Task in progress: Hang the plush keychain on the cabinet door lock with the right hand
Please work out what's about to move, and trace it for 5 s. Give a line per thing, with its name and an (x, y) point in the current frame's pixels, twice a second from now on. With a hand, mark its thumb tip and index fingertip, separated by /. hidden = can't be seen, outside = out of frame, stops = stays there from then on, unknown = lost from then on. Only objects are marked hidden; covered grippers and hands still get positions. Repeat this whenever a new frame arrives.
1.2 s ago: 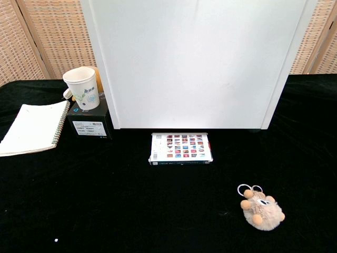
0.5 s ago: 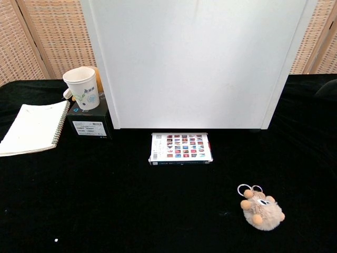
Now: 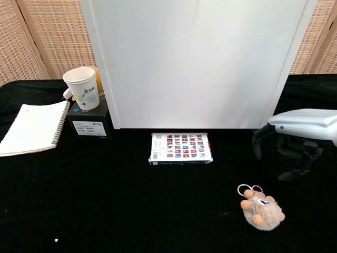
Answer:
beige plush keychain: (262, 210) (262, 210) (262, 210) (261, 211) (261, 211) (261, 211) (239, 189) (219, 145) (215, 83) (212, 33) (202, 31)
five-fingered robot hand: (280, 178)/(259, 158) (254, 177)/(245, 169) (246, 185)/(239, 179) (244, 187)/(238, 182) (241, 187)/(238, 183) (239, 186)/(236, 183) (231, 161)/(228, 158) (228, 114)/(225, 111) (227, 80)/(224, 76) outside outside

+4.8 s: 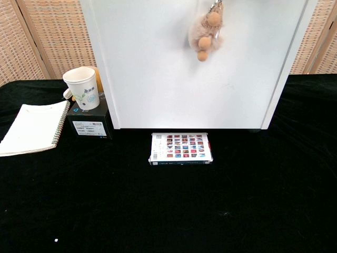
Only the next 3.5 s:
beige plush keychain: (206, 31) (195, 32) (203, 33) (203, 33) (199, 35) (199, 44) (199, 47) (199, 47)

